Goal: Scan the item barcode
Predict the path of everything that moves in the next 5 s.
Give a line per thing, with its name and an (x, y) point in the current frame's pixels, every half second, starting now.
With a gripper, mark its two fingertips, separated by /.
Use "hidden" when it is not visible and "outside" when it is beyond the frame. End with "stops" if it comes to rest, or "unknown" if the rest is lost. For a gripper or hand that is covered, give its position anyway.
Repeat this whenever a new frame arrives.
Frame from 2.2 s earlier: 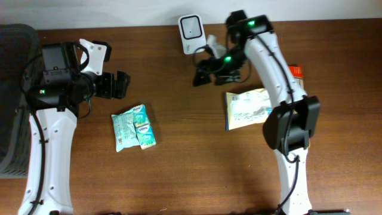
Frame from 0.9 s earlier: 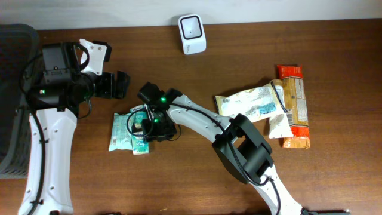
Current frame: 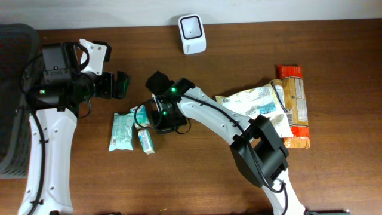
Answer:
small teal tissue pack: (146, 142) (146, 142) (147, 142) (158, 138) (186, 106) (189, 82) (208, 80) hidden hidden hidden (287, 92)
robot's right gripper: (160, 133)/(162, 132) (143, 144)/(157, 137) (140, 148)/(154, 140) (159, 143)/(159, 143) (195, 109)/(195, 109) (194, 84)/(195, 85) (210, 80)/(210, 80) (198, 26)/(198, 26) (191, 37)/(191, 37) (239, 56)/(240, 56) (277, 94)/(299, 96)

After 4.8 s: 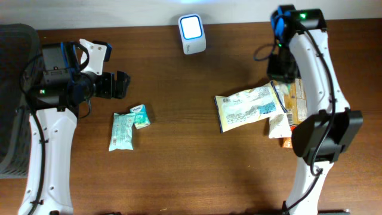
small teal tissue pack: (285, 85) (288, 102) (288, 102) (288, 102) hidden (315, 106) stops
small teal tissue pack: (140, 116) (140, 116) (140, 116) (140, 116) (140, 116) (140, 116) (139, 117) (139, 119) (179, 116) hidden hidden
cream snack bag with blue edges: (249, 107) (249, 107) (249, 107) (254, 105) (258, 99) (248, 94) stops
robot's right gripper: (283, 84)/(283, 84) (242, 86)/(263, 88) (195, 121)/(206, 120) (232, 120)/(238, 120) (264, 112)/(270, 113) (170, 91)/(184, 89) (145, 114)/(154, 113) (138, 124)/(150, 123) (169, 126)/(169, 126) (213, 118)/(216, 117) (186, 122)/(194, 119)

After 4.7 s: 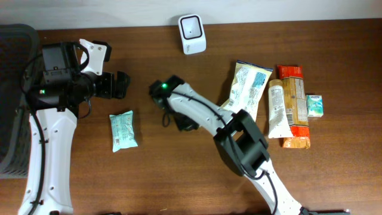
small teal tissue pack: hidden hidden hidden hidden hidden (192, 123) hidden hidden (167, 121) (180, 126) (183, 125)
robot's right gripper: (196, 126)/(200, 124) (191, 106)/(206, 103) (193, 121)/(194, 121) (218, 114)/(218, 114) (189, 137)/(199, 129) (183, 126)/(198, 118) (183, 121)/(188, 118) (186, 120)/(186, 120) (177, 122)/(178, 122) (198, 112)/(207, 112) (186, 133)/(195, 133)

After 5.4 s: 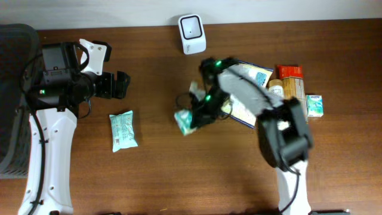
small teal tissue pack: (315, 106) hidden hidden (315, 106) (315, 106) (315, 106) (315, 106) (315, 106) (315, 106) (320, 105) (326, 105)
small teal tissue pack: (185, 122) (197, 71) (201, 58) hidden hidden hidden (274, 82) (262, 127) (264, 128) (275, 130) (284, 130)
cream snack bag with blue edges: (246, 93) (246, 93) (246, 93) (246, 93) (246, 93) (246, 93) (246, 93) (246, 93) (249, 94) (258, 96) (264, 96)
white tube with gold cap: (278, 109) (278, 109) (278, 109) (278, 109) (278, 109) (278, 109) (278, 109) (278, 109) (278, 109) hidden (293, 111)
orange spaghetti packet: (294, 106) (294, 106) (294, 106) (294, 106) (294, 106) (294, 106) (294, 106) (294, 106) (294, 106) (300, 106) (307, 106)
robot's right gripper: (193, 127)/(193, 127) (198, 86)/(198, 86) (219, 43)/(219, 43) (206, 27)/(206, 27) (207, 28)/(207, 28) (223, 39)/(223, 39) (275, 91)/(277, 92) (237, 83)/(249, 86) (208, 104)/(216, 105) (237, 105)/(243, 106) (233, 100)/(240, 101)

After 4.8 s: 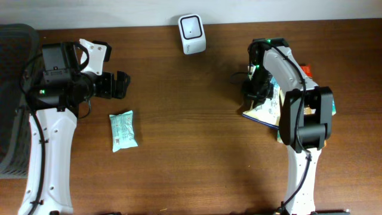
mint green wipes pouch: (123, 131) (123, 131) (123, 131) (118, 134) (118, 131) (118, 131) (159, 128) (192, 127) (195, 128) (190, 130) (196, 96)
robot's left gripper: (98, 73)/(129, 78) (98, 73)/(129, 78) (93, 71)/(124, 75) (55, 70)/(90, 66) stops
robot's right gripper: (247, 106)/(252, 107) (162, 108)/(180, 106) (132, 125)/(148, 122) (126, 142)/(130, 141) (127, 123)/(144, 117) (118, 124)/(133, 116) (149, 119)/(149, 118) (197, 117)/(213, 115) (200, 125)/(215, 125) (199, 127)/(199, 127) (208, 94)/(208, 94)

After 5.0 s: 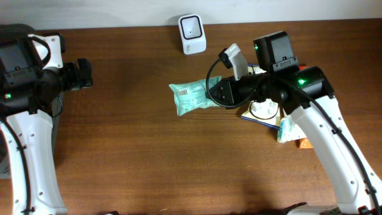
mint green wipes pouch: (196, 96) hidden hidden hidden hidden hidden (291, 110) (281, 110) stops
robot's right gripper: (208, 94)/(208, 94) (203, 19)/(204, 18) outside (199, 11)/(199, 11) (200, 12)/(200, 11) (303, 57)/(303, 57) (288, 89)/(301, 92) (271, 91)/(312, 76) (323, 83)/(378, 81) (273, 124)/(306, 121) (266, 130)/(297, 127)

